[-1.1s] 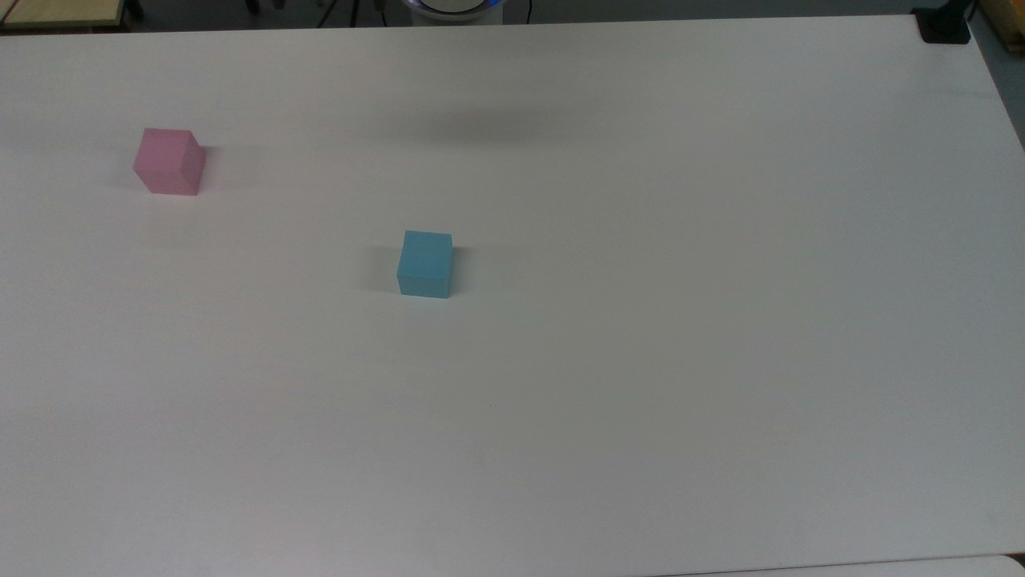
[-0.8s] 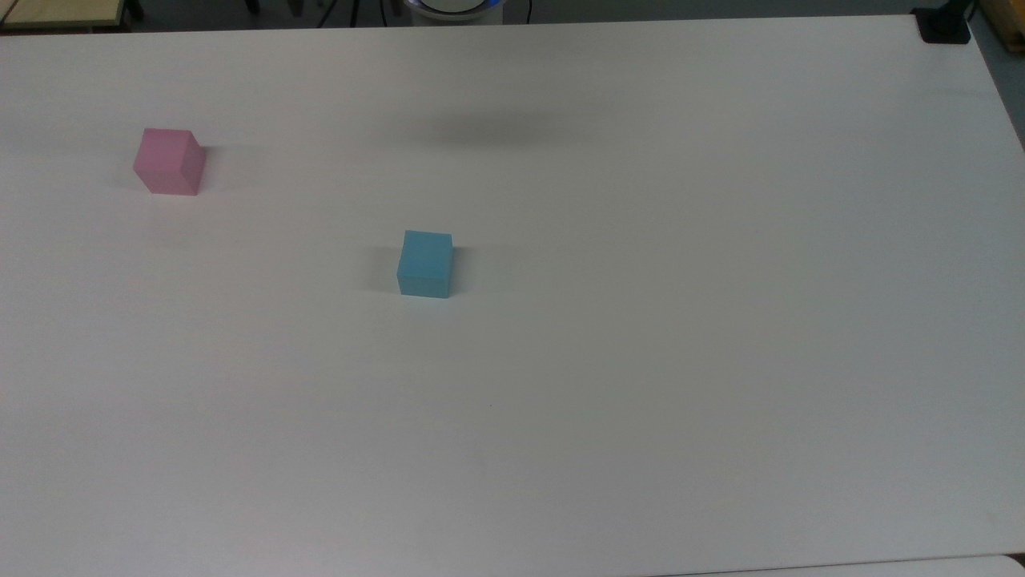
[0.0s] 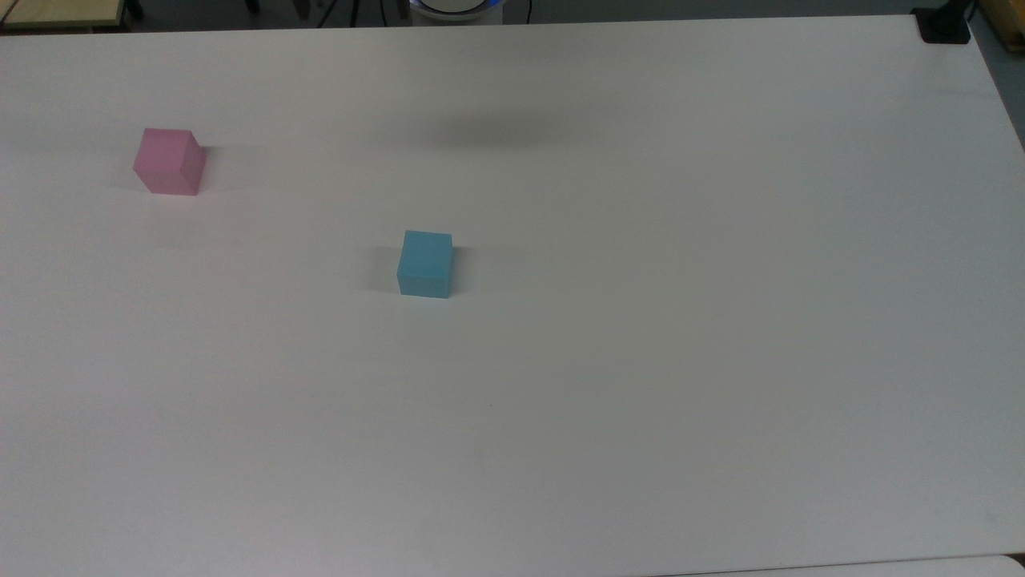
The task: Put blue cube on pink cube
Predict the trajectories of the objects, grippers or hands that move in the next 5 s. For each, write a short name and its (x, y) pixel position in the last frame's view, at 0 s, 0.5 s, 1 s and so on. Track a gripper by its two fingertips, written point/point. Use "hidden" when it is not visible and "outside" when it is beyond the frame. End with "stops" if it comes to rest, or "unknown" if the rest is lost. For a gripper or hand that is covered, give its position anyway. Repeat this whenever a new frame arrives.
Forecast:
blue cube: (426, 264) (426, 264) (426, 264) (426, 264) (426, 264) (426, 264) (429, 264) (383, 203) (307, 119) (195, 95) (138, 121)
robot gripper: (304, 18)/(404, 19) (319, 80)/(418, 81) (375, 165)/(465, 166) (391, 206)/(474, 211) (390, 233)/(468, 243) (384, 247)/(459, 257) (400, 252)/(454, 259) (361, 187)/(407, 198) (283, 96)/(333, 113) (168, 69)/(221, 87) (113, 94)/(164, 113)

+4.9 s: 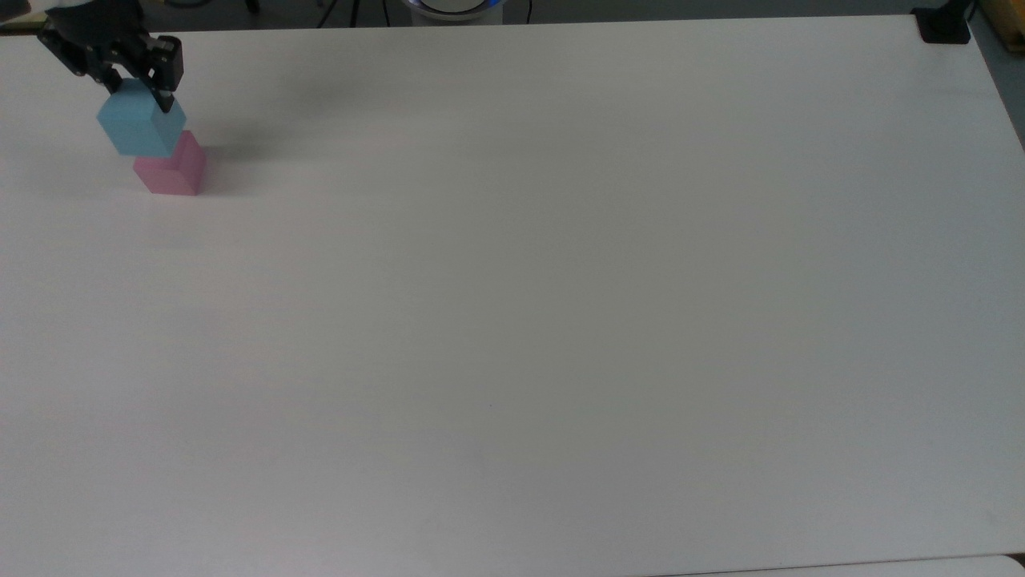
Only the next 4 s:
robot gripper: (115, 91)/(167, 111) (104, 102)/(153, 121) (114, 101)/(162, 119) (121, 102)/(169, 119) (119, 110)/(173, 119) (98, 100)/(172, 111) (96, 11)/(175, 21) outside (322, 47)/(423, 45)

